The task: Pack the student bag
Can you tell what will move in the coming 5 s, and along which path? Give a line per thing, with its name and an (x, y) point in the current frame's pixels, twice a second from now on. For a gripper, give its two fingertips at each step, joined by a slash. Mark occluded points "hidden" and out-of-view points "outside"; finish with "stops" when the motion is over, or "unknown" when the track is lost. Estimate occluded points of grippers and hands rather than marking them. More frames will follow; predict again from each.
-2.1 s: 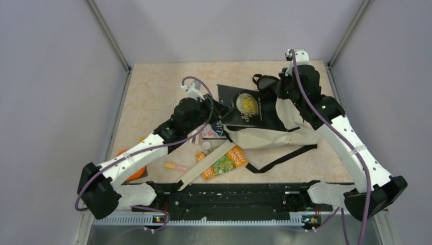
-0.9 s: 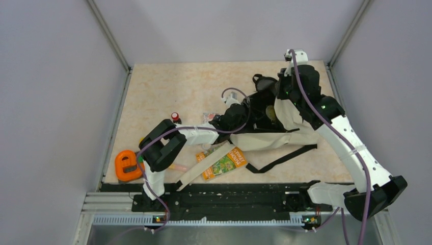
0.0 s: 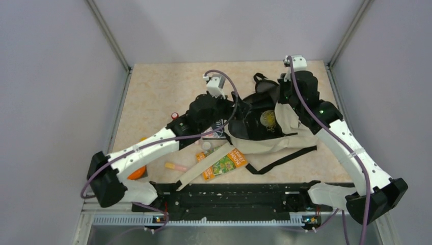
black book with gold emblem: (263, 121) (263, 121) (270, 119) (286, 115) hidden hidden hidden hidden hidden hidden hidden
floral Little Women book: (223, 126) (223, 126) (223, 126) (223, 126) (223, 126) (223, 126) (223, 126) (225, 126) (225, 125) (226, 117) (228, 109)
cream backpack with black lining: (273, 120) (273, 120) (279, 117) (300, 112) (312, 114) stops
robot's left gripper: (234, 104)/(251, 106) (206, 156)/(222, 161) (191, 163)/(208, 164) (196, 158)/(213, 159) (192, 157)/(209, 156) (199, 124)/(215, 120) (201, 124)/(216, 119) (205, 125)/(214, 122) (206, 123)/(210, 122) (205, 121)/(212, 120) (192, 104)/(206, 105)
robot's right gripper: (279, 88)/(280, 88) (283, 89)/(283, 89) (296, 78)/(296, 78) (331, 69)/(332, 69) (307, 73)/(329, 77) (258, 95)/(276, 95) (241, 111)/(255, 112) (234, 119)/(246, 120) (230, 119)/(239, 120) (231, 119)/(234, 119) (240, 95)/(243, 94)

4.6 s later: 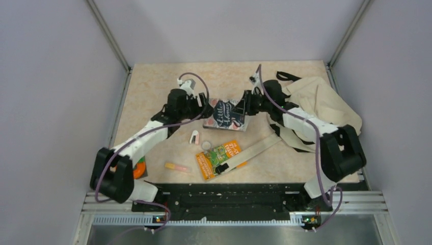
floral Little Women book: (226, 114) (229, 107) (227, 110) (221, 114) (211, 116) (207, 116) (207, 116) (208, 115) (235, 111) (261, 108) (277, 113)
cream backpack with black lining: (312, 114) (312, 114) (312, 114) (312, 114) (312, 114) (312, 114) (312, 114) (312, 114) (305, 116) (298, 118) (297, 118)
robot's left gripper: (203, 112)/(214, 110) (193, 108)/(205, 110) (203, 115)/(210, 117) (205, 116)/(206, 117) (192, 120)/(195, 119) (196, 120)/(199, 120) (193, 119)/(196, 119) (193, 119)/(196, 119) (221, 113)/(223, 113) (248, 111)/(250, 110) (268, 121)/(271, 120)
robot's right gripper: (232, 111)/(235, 111) (241, 96)/(244, 95) (240, 106)/(241, 104) (237, 104)/(244, 94) (277, 83)/(299, 83) (277, 109)/(296, 107) (285, 117)/(297, 116) (294, 116)/(296, 116) (297, 97)/(297, 97) (295, 92)/(296, 92) (293, 90)/(294, 90)

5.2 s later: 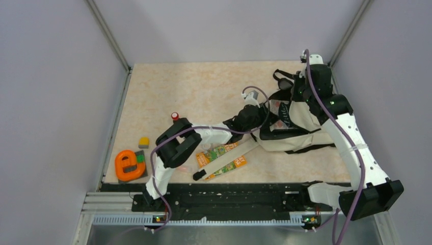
floral Little Women book: (283, 115) (285, 121) (276, 122) (275, 122) (275, 124) (274, 124) hidden hidden hidden hidden hidden
cream backpack with black lining: (297, 118) (297, 119) (292, 121) (291, 121) (291, 122) (289, 125) (292, 123) stops
robot's left gripper: (276, 119)/(279, 118) (267, 122)/(281, 121) (234, 108)/(252, 112) (203, 159)/(218, 166) (190, 156)/(207, 154) (194, 157)/(210, 154) (192, 155)/(209, 153) (196, 156)/(208, 154) stops
robot's right gripper: (293, 90)/(293, 90) (292, 90)/(293, 90) (299, 85)/(300, 85) (304, 82)/(305, 82) (303, 86)/(303, 86) (287, 96)/(303, 96) (240, 135)/(255, 130) (238, 164)/(251, 163) (238, 159)/(248, 160) (241, 160)/(250, 162) (239, 160)/(244, 161)

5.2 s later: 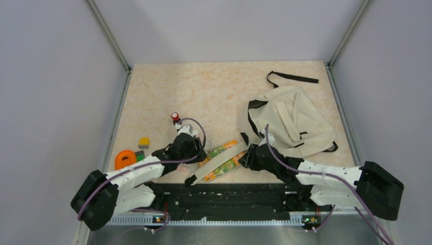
orange Treehouse book: (222, 160) (222, 160) (223, 158) (224, 155) (220, 143) (215, 133) (212, 143) (208, 139) (190, 133) (191, 132) (204, 126)
robot's left gripper: (196, 157)/(206, 155) (196, 157)/(206, 155) (196, 159)/(206, 157) (185, 142)/(202, 141) (193, 122)/(208, 127) (188, 126)/(202, 135) (198, 134)/(206, 144) (202, 138)/(204, 141) (185, 135)/(189, 135) stops
robot's right gripper: (239, 160)/(244, 160) (237, 160)/(242, 161) (240, 155)/(241, 155) (240, 148)/(241, 147) (228, 131)/(229, 131) (229, 126)/(230, 125) (231, 135)/(231, 134) (229, 122)/(243, 107) (245, 114)/(265, 107) (248, 124)/(265, 117) (254, 123)/(266, 119)

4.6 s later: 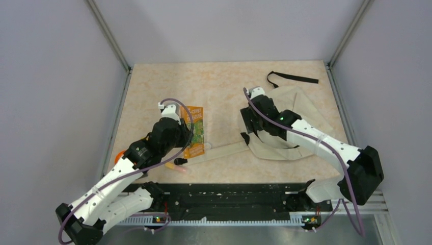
orange Treehouse book: (192, 133) (208, 124) (225, 115) (255, 117) (258, 121) (266, 114) (275, 118) (276, 123) stops
robot's left gripper: (188, 134)/(192, 134) (187, 134)/(191, 133) (219, 118)/(222, 118) (251, 120)/(254, 119) (252, 125)/(255, 124) (259, 115)/(262, 114) (276, 122)/(279, 121) (260, 121)/(271, 122) (242, 118)/(257, 118) (252, 127)/(252, 127) (249, 122)/(249, 122)
robot's right gripper: (250, 124)/(266, 118) (258, 122)/(263, 119) (280, 105)/(280, 105) (285, 101)/(285, 101) (285, 101)/(285, 101) (284, 103)/(284, 103) (281, 104)/(281, 104) (281, 104)/(281, 104) (281, 104)/(281, 104) (283, 102)/(283, 102) (279, 94)/(279, 94)

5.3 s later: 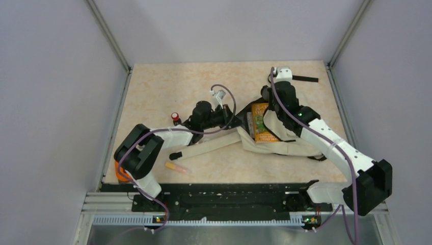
floral Little Women book: (266, 124) (266, 125) (265, 125) (265, 126) (258, 130) (257, 130) hidden hidden hidden hidden hidden
orange Treehouse book: (266, 122) (265, 124) (265, 125) (264, 125) (258, 129) (257, 130) hidden hidden hidden hidden hidden
robot's left gripper: (244, 122)/(245, 122) (233, 126)/(245, 127) (238, 141)/(248, 141) (245, 141)/(245, 141) (235, 143)/(241, 145) (240, 131)/(253, 142) (277, 144)/(286, 161) (283, 150)/(285, 159) (283, 149)/(284, 154) (278, 146)/(278, 146) (273, 140)/(273, 140)
robot's right gripper: (274, 97)/(274, 97) (273, 100)/(273, 100) (274, 103)/(274, 103) (276, 102)/(276, 102) (272, 101)/(272, 101) (267, 102)/(288, 100) (296, 105)/(317, 110) (296, 103)/(317, 108) (291, 104)/(311, 108) (290, 104)/(310, 108) (275, 124)/(292, 126)

